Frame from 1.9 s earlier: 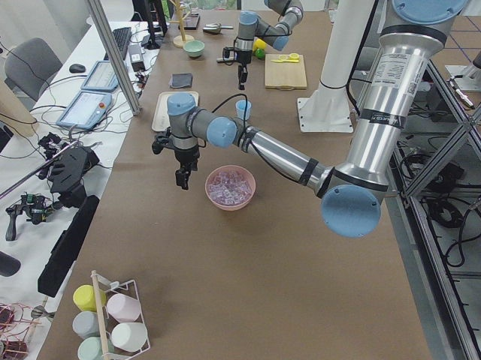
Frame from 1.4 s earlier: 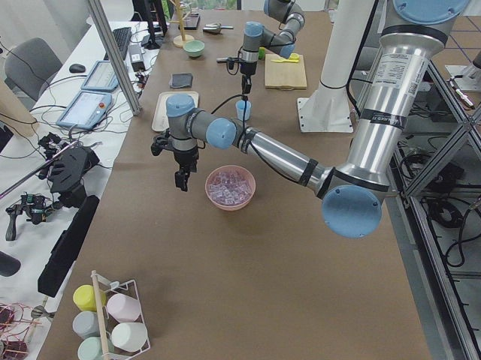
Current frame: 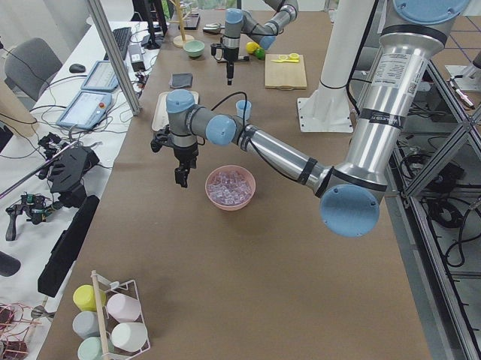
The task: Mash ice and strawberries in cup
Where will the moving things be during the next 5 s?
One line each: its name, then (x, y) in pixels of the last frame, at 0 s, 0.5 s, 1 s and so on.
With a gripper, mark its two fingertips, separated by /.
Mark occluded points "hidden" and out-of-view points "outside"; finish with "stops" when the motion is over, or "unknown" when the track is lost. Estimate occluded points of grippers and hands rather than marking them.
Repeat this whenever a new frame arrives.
metal muddler with black tip: (233, 59) (233, 59) (233, 59) (233, 59) (233, 59) (233, 59) (233, 59) (232, 60) (232, 62) (232, 65) (233, 71)
robot's right gripper: (228, 84)/(227, 78) (219, 60)/(218, 54) (219, 56)/(219, 49) (220, 59)/(220, 53) (222, 61)/(222, 56) (225, 63)/(224, 59) (225, 64)/(225, 62) (220, 58)/(219, 57) (216, 52)/(215, 50) (221, 60)/(219, 59) (224, 62)/(221, 62)

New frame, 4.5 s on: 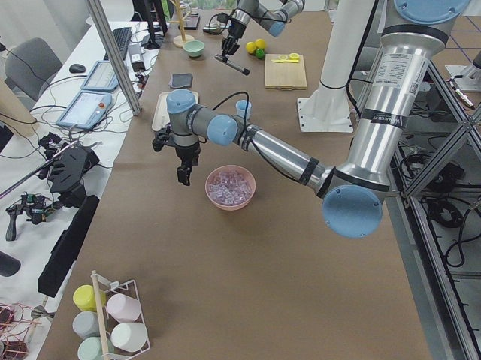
metal muddler with black tip: (232, 65) (233, 71) (233, 78) (233, 84) (233, 88) (234, 91) (234, 94) (234, 93) (233, 87) (233, 87) (233, 93)
robot's right gripper: (221, 60)/(219, 59) (224, 62)/(221, 62) (226, 66)/(223, 66) (224, 74)/(220, 73) (225, 77)/(221, 76) (226, 82)/(223, 81) (226, 86)/(223, 85) (226, 86)/(223, 85) (224, 73)/(220, 73) (225, 80)/(222, 79) (225, 86)/(222, 85)

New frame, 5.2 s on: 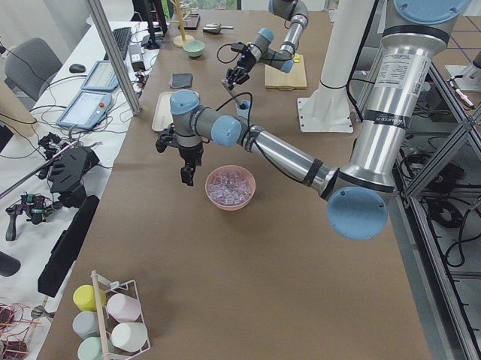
metal muddler with black tip: (234, 94) (227, 77) (220, 59) (218, 46) (226, 46) (230, 48) (232, 51) (234, 54) (233, 56) stops
robot's left gripper: (191, 185)/(199, 167) (191, 183)/(198, 164) (190, 181)/(197, 163) (190, 176)/(196, 158) (189, 176)/(196, 158) (188, 177)/(195, 159) (188, 177)/(195, 159) (187, 175)/(194, 157) (187, 174)/(194, 156) (186, 173)/(193, 156) (177, 182)/(186, 164)
robot's right gripper: (225, 86)/(222, 85) (219, 69)/(216, 68) (206, 49)/(203, 49) (208, 39)/(207, 38) (220, 46)/(220, 44) (223, 54)/(223, 52) (226, 58)/(226, 56) (226, 58)/(226, 56) (226, 59)/(226, 56) (222, 54)/(223, 48) (218, 33)/(219, 28)

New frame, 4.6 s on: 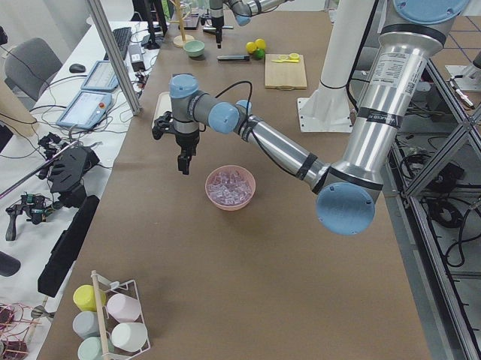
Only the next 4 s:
robot's left gripper: (186, 174)/(193, 157) (172, 190)/(182, 171) (168, 233)/(182, 210) (182, 261)/(194, 235) (188, 264)/(197, 237) (189, 263)/(198, 236) (198, 276)/(207, 248) (202, 283)/(210, 255) (196, 279)/(205, 251)
robot's right gripper: (220, 49)/(221, 43) (220, 28)/(220, 23) (231, 15)/(231, 10) (237, 11)/(237, 6) (236, 2)/outside (237, 0)/outside (238, 2)/outside (239, 7)/(236, 1) (241, 8)/(239, 3)

